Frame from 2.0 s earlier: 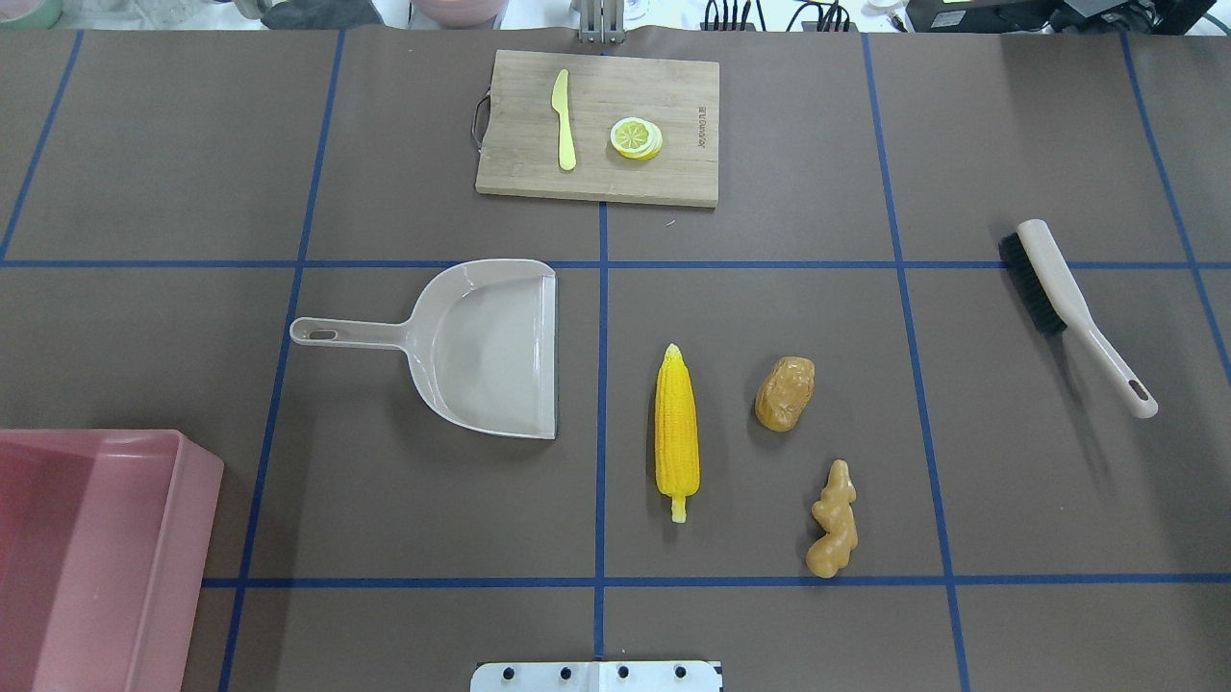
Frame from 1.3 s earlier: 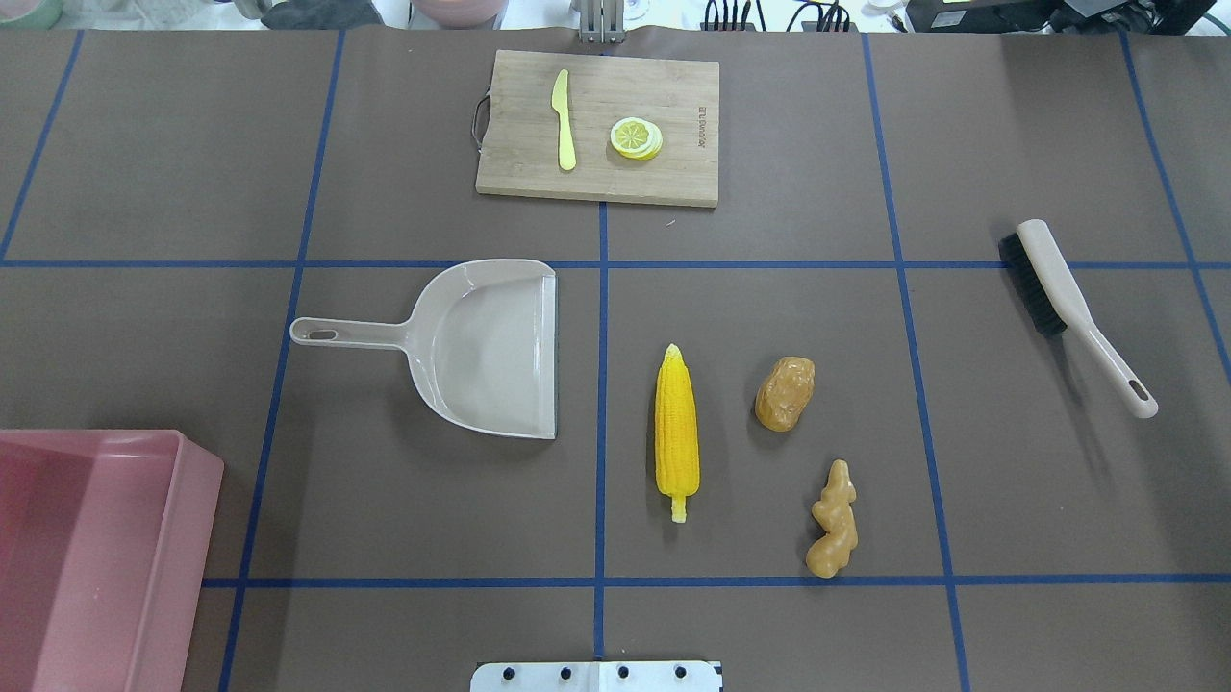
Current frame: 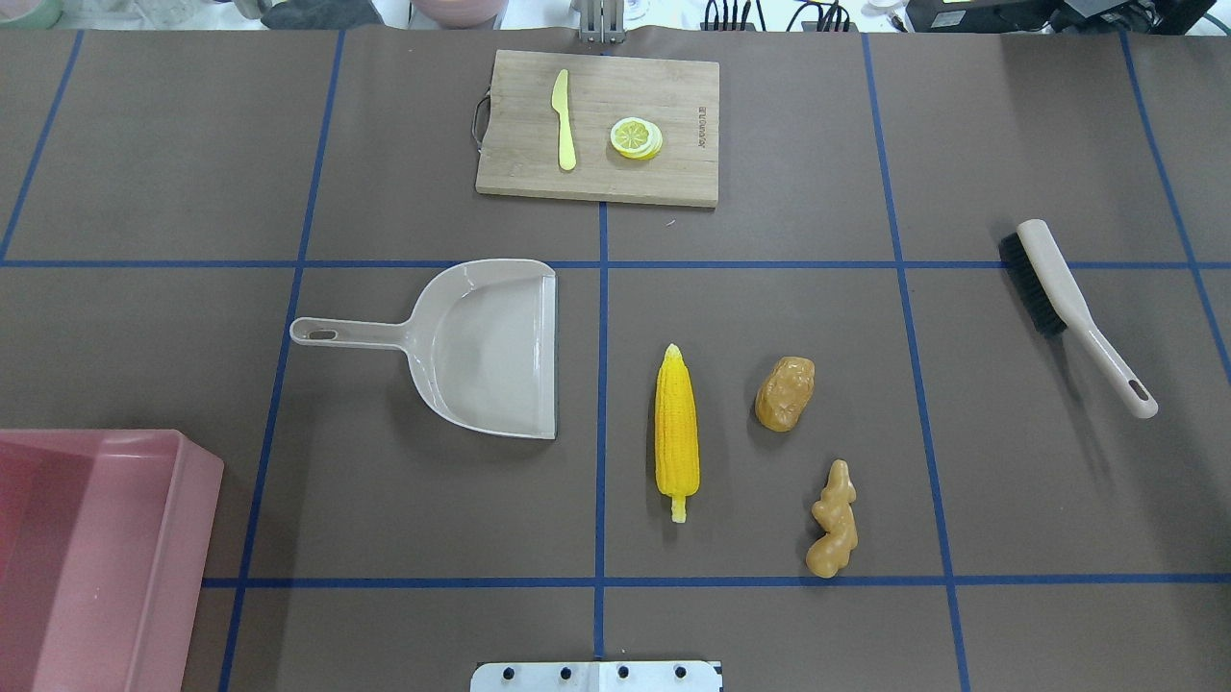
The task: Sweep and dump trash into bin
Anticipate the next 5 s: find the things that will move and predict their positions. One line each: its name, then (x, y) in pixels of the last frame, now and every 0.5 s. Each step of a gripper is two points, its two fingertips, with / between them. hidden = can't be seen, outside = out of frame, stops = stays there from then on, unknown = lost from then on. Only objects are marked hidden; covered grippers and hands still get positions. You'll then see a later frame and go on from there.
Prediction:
white hand brush with black bristles: (1066, 306) (1066, 306) (1066, 306) (1066, 306) (1066, 306) (1066, 306) (1066, 306) (1068, 292) (1074, 273) (1080, 255) (1097, 237)
robot's left gripper: outside outside outside (12, 135)/(58, 188) (99, 145)/(124, 210) (181, 181)/(197, 248) (295, 241)/(300, 308) (343, 280)/(342, 349) (367, 314)/(362, 383) (379, 338)/(373, 404) (380, 347)/(376, 396)
robot's right gripper: outside outside (1151, 364)/(1228, 351) (1108, 372)/(1181, 358) (1091, 380)/(1160, 366) (1085, 385)/(1142, 374) (1097, 385)/(1121, 380) (1092, 374)/(1112, 370) (1100, 346)/(1121, 342) (1100, 337)/(1121, 334) (1107, 320)/(1128, 320)

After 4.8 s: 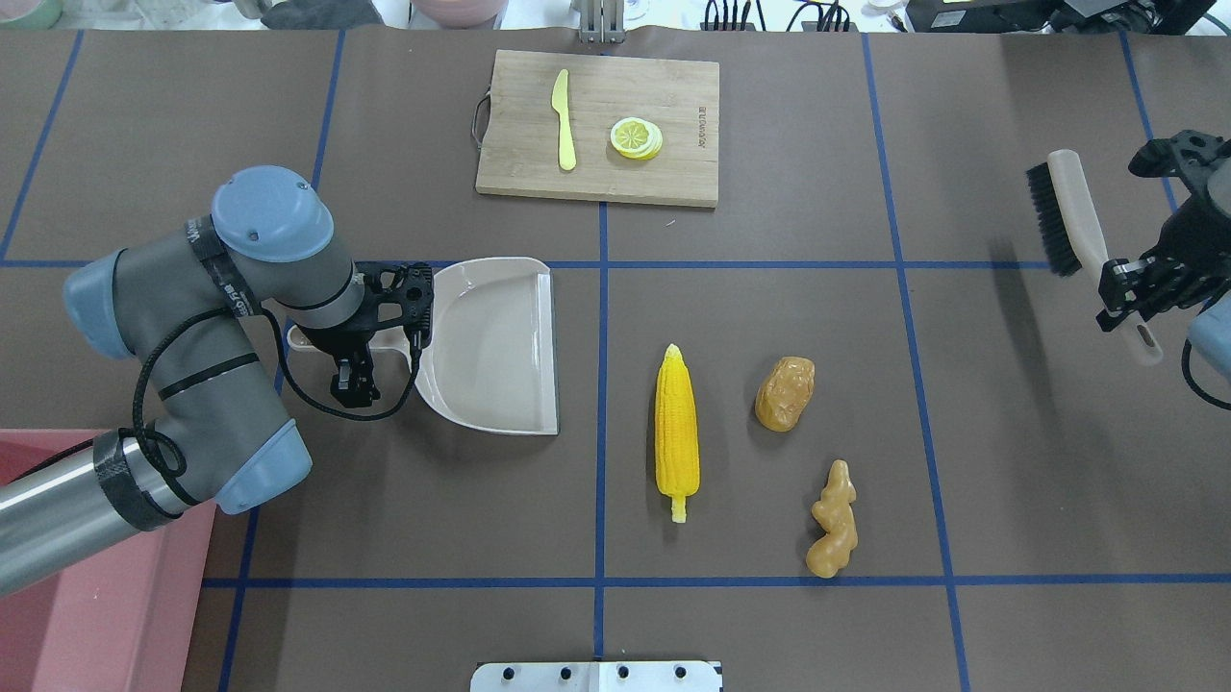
beige dustpan: (471, 346) (469, 344) (454, 325) (442, 304) (454, 302) (480, 334) (509, 378) (539, 422) (547, 426) stops
white hand brush with black bristles: (1085, 242) (1120, 227) (1150, 212) (1178, 218) (1213, 299) (1166, 354) (1087, 397) (1009, 439) (959, 464) (912, 487) (868, 511)
robot's left gripper: (380, 342)/(375, 402) (377, 347)/(374, 382) (361, 327)/(360, 350) (343, 307)/(341, 332) (350, 303)/(349, 329) (388, 341)/(385, 367) (423, 384)/(419, 410) (445, 408)/(440, 434) (458, 410)/(453, 435) stops
robot's right gripper: (1099, 329)/(1120, 328) (1128, 316)/(1149, 317) (1147, 299)/(1168, 306) (1160, 305)/(1181, 316) (1211, 401)/outside outside (1156, 531)/(1178, 541) (1028, 539)/(1051, 544) (916, 520)/(937, 529) (862, 516)/(881, 529) (842, 600)/(861, 610)

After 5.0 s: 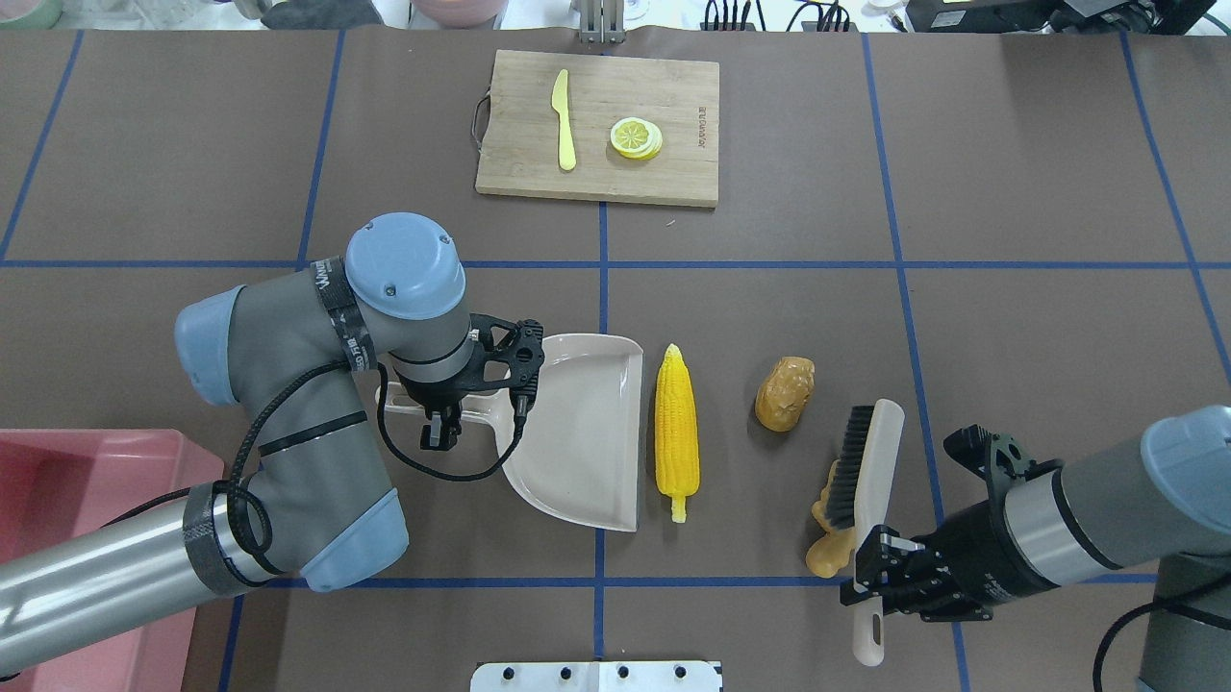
white hand brush with black bristles: (867, 509) (879, 538) (890, 567) (885, 570) (879, 569) (848, 562) (803, 541) (756, 522) (719, 507) (708, 489) (738, 474)
tan ginger root: (833, 523) (833, 523) (833, 523) (833, 523) (821, 519) (790, 512) (749, 493) (711, 480) (690, 477) stops
robot's right gripper: (841, 595)/(861, 606) (887, 649)/(907, 655) outside outside (875, 689)/outside (847, 682)/(866, 685) (793, 652)/(812, 656) (725, 622)/(745, 626) (689, 607)/(710, 612) (677, 575)/(698, 581) (724, 560)/(744, 567)

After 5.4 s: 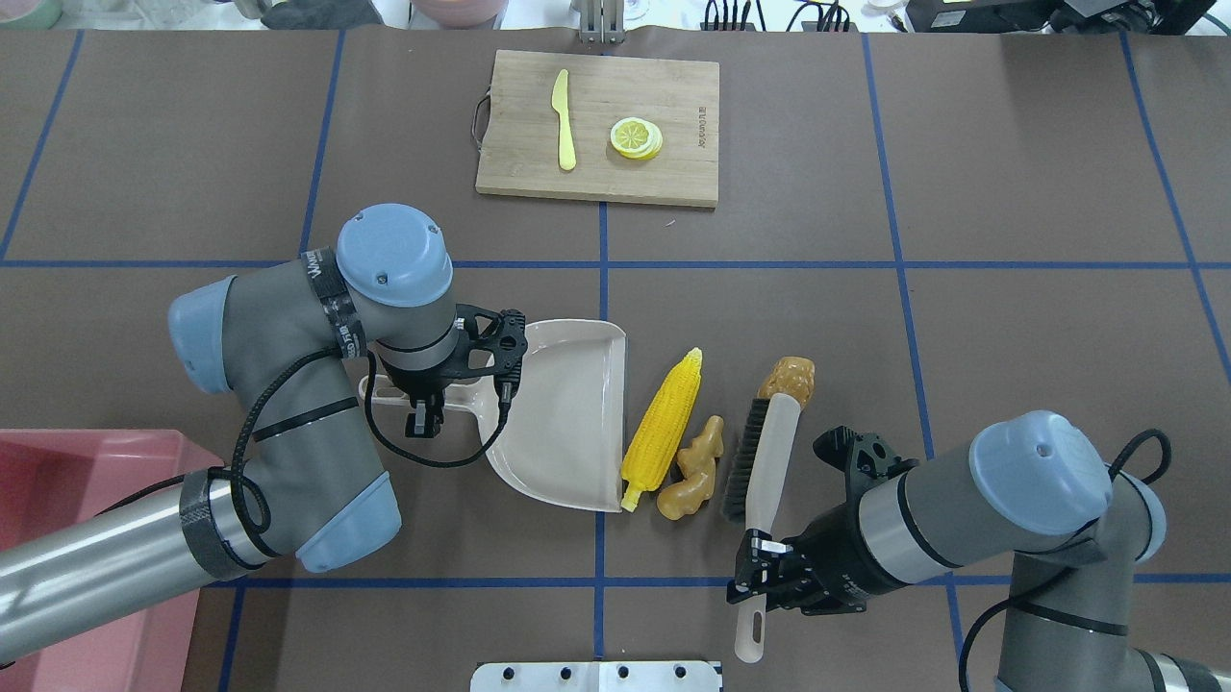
white hand brush with black bristles: (762, 504) (735, 525) (711, 524) (691, 506) (667, 478) (657, 463) (645, 454) (629, 447) (608, 439) (607, 423) (658, 391)
yellow corn cob: (662, 427) (660, 425) (651, 418) (635, 407) (613, 387) (603, 376) (598, 363) (591, 343) (587, 331) stops
tan ginger root: (692, 473) (688, 472) (676, 463) (658, 450) (636, 426) (626, 413) (618, 403) (603, 390) (582, 382) stops
robot's right gripper: (727, 596)/(747, 604) (705, 632)/(725, 640) (679, 621)/(700, 629) (652, 592)/(671, 601) (629, 561)/(649, 570) (616, 545)/(636, 554) (599, 533)/(618, 542) (580, 526)/(600, 535) (561, 521)/(581, 530) (553, 507)/(572, 517) (610, 475)/(630, 486)

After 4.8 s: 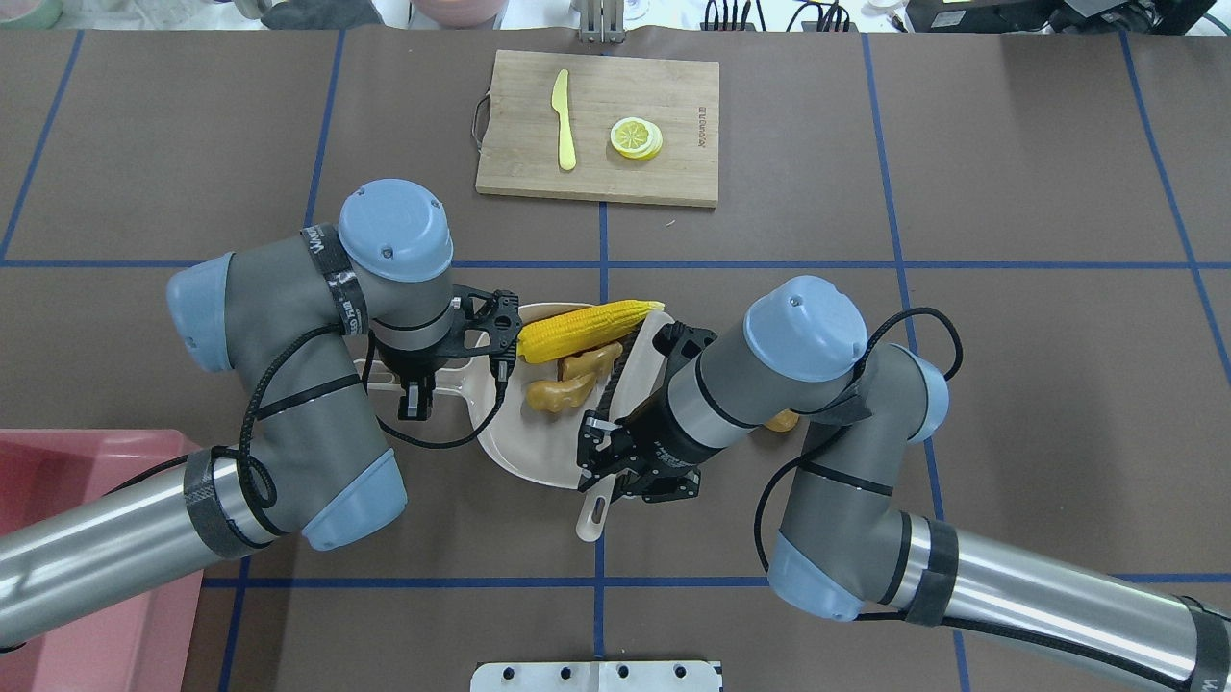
white hand brush with black bristles: (623, 406) (729, 363) (823, 350) (890, 411) (861, 433) (815, 442) (761, 424) (730, 421) (705, 419) (680, 417) (661, 415)
brown potato: (785, 392) (785, 392) (785, 392) (785, 392) (778, 391) (762, 388) (714, 376) (685, 372) (664, 370) (643, 367) (623, 371)
robot's right gripper: (581, 487)/(601, 497) (684, 432)/(704, 445) (810, 436)/(830, 446) (887, 523)/(906, 529) (862, 566)/(881, 569) (807, 537)/(826, 540) (746, 513)/(766, 516) (701, 521)/(722, 524) (675, 515)/(696, 519) (655, 508)/(676, 512) (639, 505)/(660, 509)

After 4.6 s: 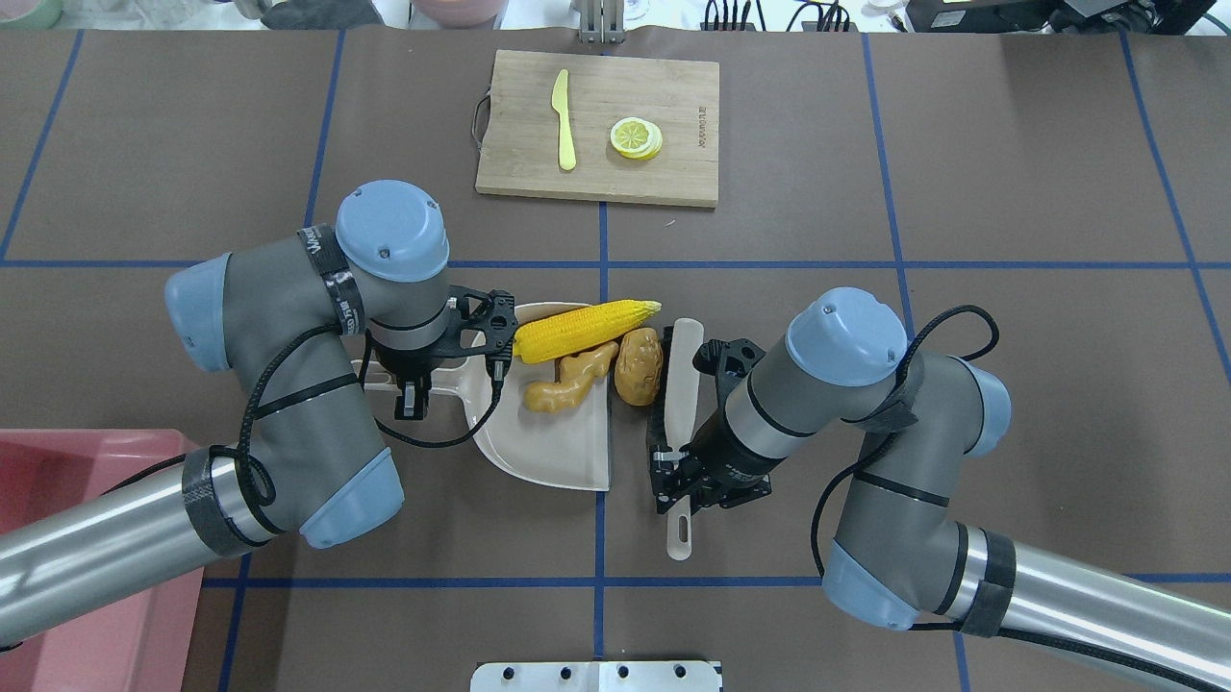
beige dustpan: (525, 394) (525, 394) (525, 393) (524, 391) (524, 388) (523, 386) (525, 383) (532, 380) (538, 377) (542, 373) (547, 370)
white hand brush with black bristles: (677, 417) (659, 415) (641, 414) (621, 416) (601, 418) (589, 419) (592, 418) (607, 413) (625, 413) (643, 415) (661, 417)
yellow corn cob: (583, 329) (583, 329) (583, 328) (583, 326) (583, 324) (584, 322) (587, 320) (594, 317) (598, 314) stops
tan ginger root: (569, 383) (556, 387) (544, 390) (537, 390) (529, 390) (525, 389) (527, 387) (531, 384) (535, 381) stops
brown potato: (640, 367) (621, 372) (604, 376) (589, 379) (575, 383) (566, 385) (566, 386) (575, 385) (583, 384) (591, 382) (598, 381)
robot's left gripper: (426, 385)/(423, 409) (426, 384)/(423, 409) (425, 385)/(422, 409) (426, 384)/(422, 408) (429, 379)/(425, 403) (432, 374)/(429, 398) (432, 372)/(429, 397) (442, 367)/(438, 392) (451, 361)/(448, 386) (457, 355)/(454, 380) (461, 348)/(457, 374)
robot's right gripper: (654, 508)/(674, 512) (638, 505)/(658, 509) (615, 505)/(636, 509) (591, 507)/(612, 512) (565, 507)/(586, 513) (548, 507)/(570, 513) (557, 506)/(579, 513) (570, 503)/(592, 510) (590, 502)/(613, 509) (619, 499)/(642, 507) (633, 505)/(656, 512)

